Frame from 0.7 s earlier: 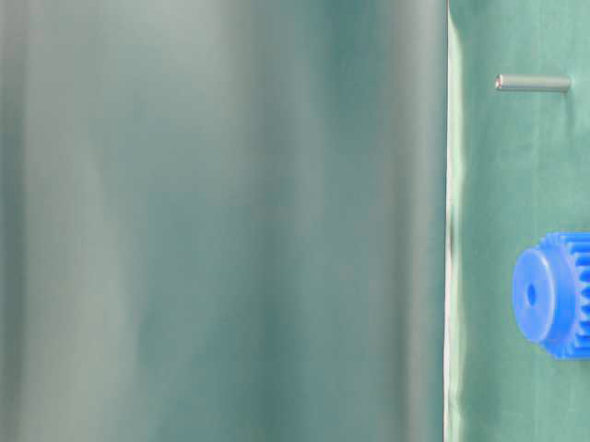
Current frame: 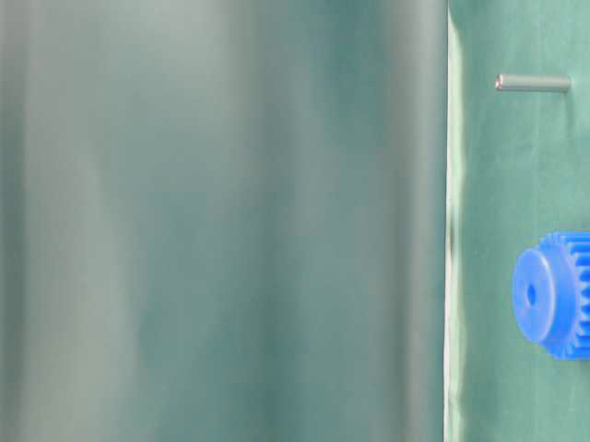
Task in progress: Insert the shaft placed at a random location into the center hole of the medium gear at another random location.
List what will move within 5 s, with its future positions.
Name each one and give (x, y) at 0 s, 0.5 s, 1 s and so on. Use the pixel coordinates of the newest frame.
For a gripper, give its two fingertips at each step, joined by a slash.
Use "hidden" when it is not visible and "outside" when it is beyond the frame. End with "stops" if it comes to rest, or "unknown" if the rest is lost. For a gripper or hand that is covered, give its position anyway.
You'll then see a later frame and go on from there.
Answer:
metal shaft: (533, 83) (533, 83) (533, 83) (533, 83) (528, 84) (488, 88) (438, 98) (439, 141) (439, 269) (443, 298) (454, 298)
black robot gripper: outside outside (495, 88)/(464, 85) (515, 92)/(491, 89) (500, 94)/(491, 92) (459, 98)/(452, 95) (410, 109)/(402, 106) (410, 151)/(402, 148) (407, 277)/(400, 274) (411, 310)/(405, 306) (422, 309)/(415, 305)

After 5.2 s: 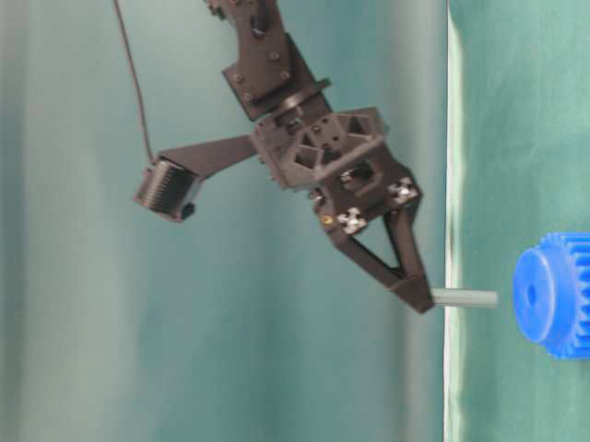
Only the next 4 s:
metal shaft: (459, 297) (493, 297) (494, 296) (517, 296) (540, 296) (555, 296) stops
black robot gripper: (426, 308)/(419, 305) (459, 314)/(452, 309) (460, 313)/(453, 308) (484, 312)/(476, 308) (508, 312)/(500, 307) (524, 311)/(514, 306) (528, 310)/(511, 304) (498, 309)/(478, 301) (443, 307)/(425, 298)

